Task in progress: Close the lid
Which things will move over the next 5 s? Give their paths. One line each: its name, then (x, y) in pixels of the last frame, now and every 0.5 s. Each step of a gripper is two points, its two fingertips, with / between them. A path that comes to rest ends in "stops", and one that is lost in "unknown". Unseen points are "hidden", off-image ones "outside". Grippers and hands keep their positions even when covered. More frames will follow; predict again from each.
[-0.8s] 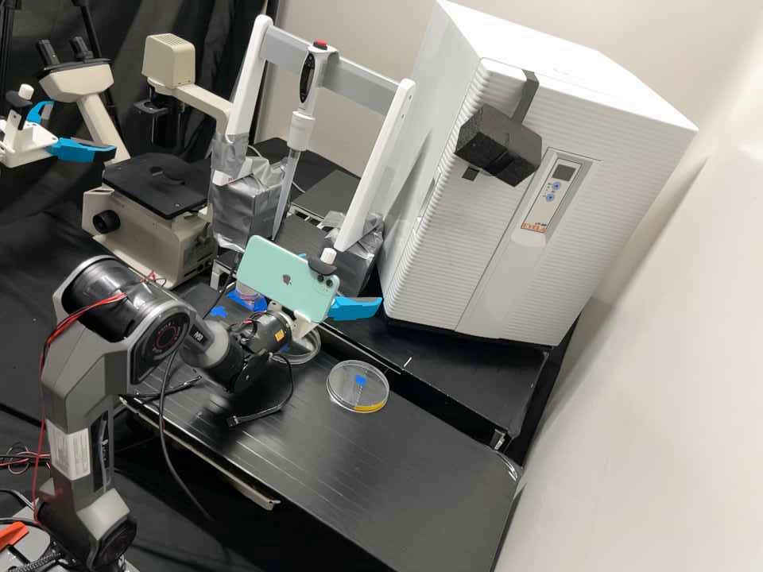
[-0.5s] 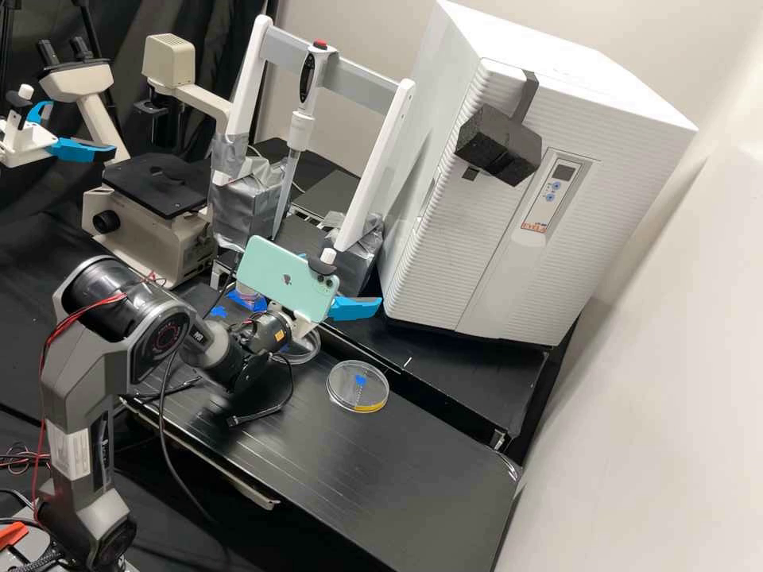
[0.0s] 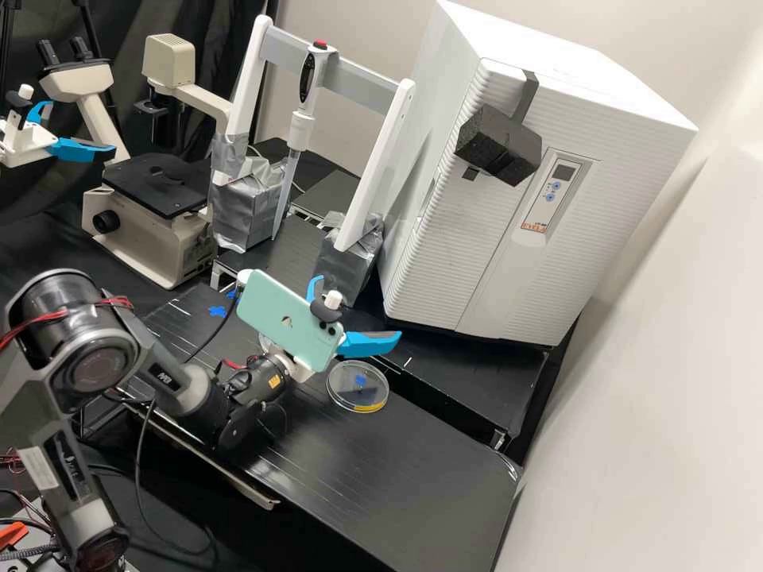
clear petri dish lid: (358, 386) (358, 386) (358, 386) (358, 386) (358, 386) (359, 386) (360, 386) (365, 388) (349, 365) (328, 336) (308, 317)
robot's right gripper: (401, 347)/(331, 291) (414, 401)/(347, 330) (405, 422)/(343, 349) (403, 425)/(339, 356) (405, 421)/(339, 356) (408, 424)/(344, 360) (402, 409)/(359, 367) (403, 409)/(360, 367) (402, 408)/(359, 366) (388, 390)/(344, 343) (342, 322)/(288, 289)

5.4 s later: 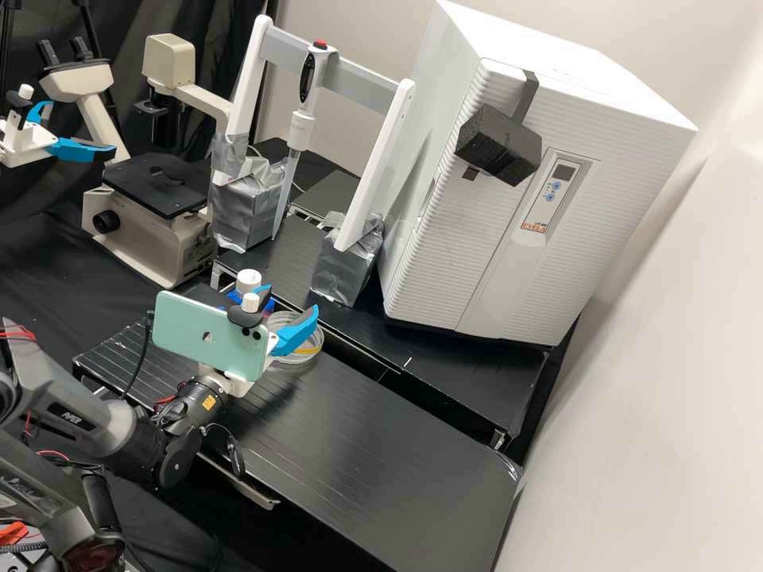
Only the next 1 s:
robot's right gripper: (328, 323)/(272, 298) (343, 340)/(260, 301) (345, 336)/(261, 293)

